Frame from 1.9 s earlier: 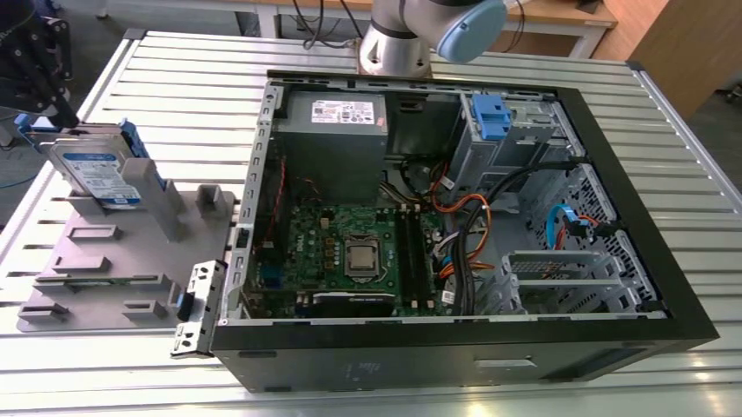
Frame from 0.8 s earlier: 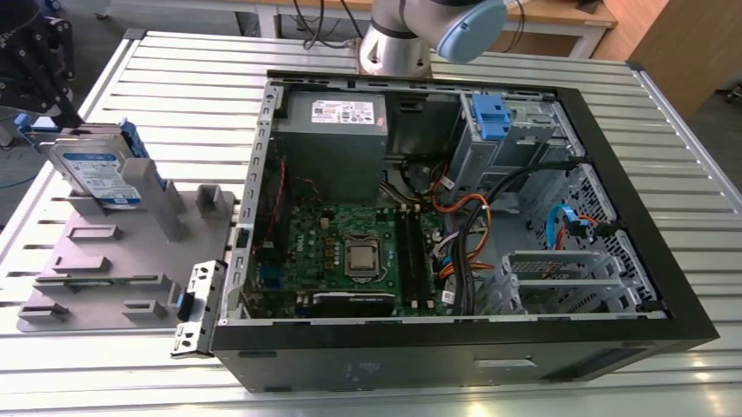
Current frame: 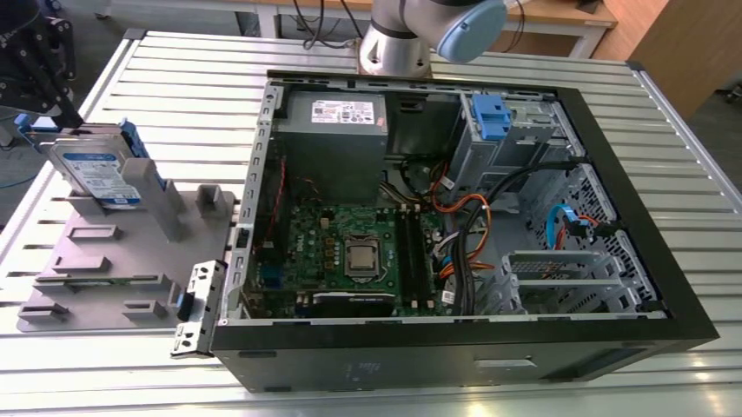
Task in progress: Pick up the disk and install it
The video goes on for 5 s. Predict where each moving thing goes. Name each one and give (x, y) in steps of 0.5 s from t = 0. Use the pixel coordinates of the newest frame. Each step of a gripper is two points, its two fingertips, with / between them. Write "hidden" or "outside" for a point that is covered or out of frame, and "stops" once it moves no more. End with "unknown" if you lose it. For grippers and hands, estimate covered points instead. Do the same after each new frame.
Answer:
black robot gripper: (73, 129)/(80, 123) (70, 132)/(83, 118) (68, 135)/(85, 114) (65, 138)/(88, 110) (65, 139)/(89, 109) (65, 139)/(89, 109) (65, 139)/(89, 109) (68, 143)/(91, 112) (71, 147)/(94, 116) (75, 151)/(97, 121) (78, 156)/(100, 125)

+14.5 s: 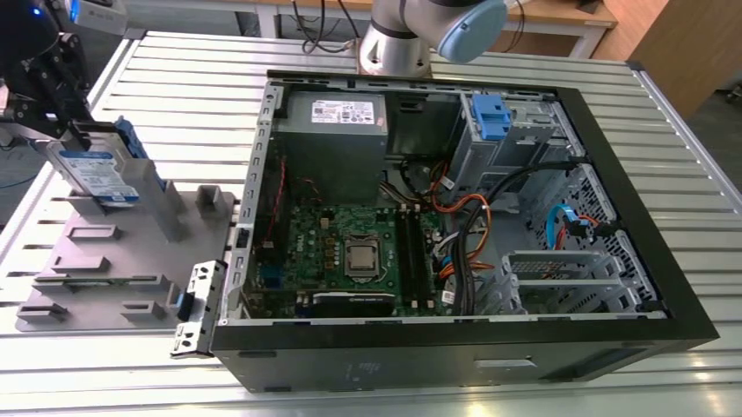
hard disk in blue caddy: (101, 164) (100, 163) (99, 162) (98, 161) (97, 159) (93, 154) (92, 152) (90, 150) (86, 144) (83, 139) (79, 134)
black robot gripper: (86, 151)/(97, 134) (85, 149)/(96, 133) (83, 148)/(95, 131) (82, 146)/(94, 130) (80, 144)/(92, 127) (76, 138)/(88, 122) (74, 136)/(86, 119) (72, 133)/(84, 117) (68, 127)/(80, 111) (64, 122)/(75, 105) (60, 116)/(71, 100)

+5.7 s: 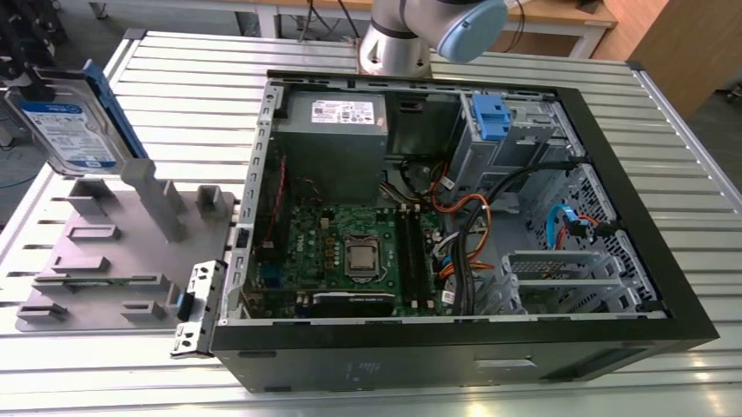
hard disk in blue caddy: (71, 123) (62, 110) (55, 101) (51, 94) (50, 93) (46, 89) (39, 79) (32, 68) (25, 57) (18, 47) (12, 38)
black robot gripper: (50, 103)/(61, 87) (39, 87)/(52, 71) (31, 76)/(44, 60) (26, 68)/(38, 52) (24, 66)/(37, 50) (21, 61)/(34, 45) (12, 49)/(25, 33) (5, 36)/(17, 20) (2, 23)/(9, 7) outside outside

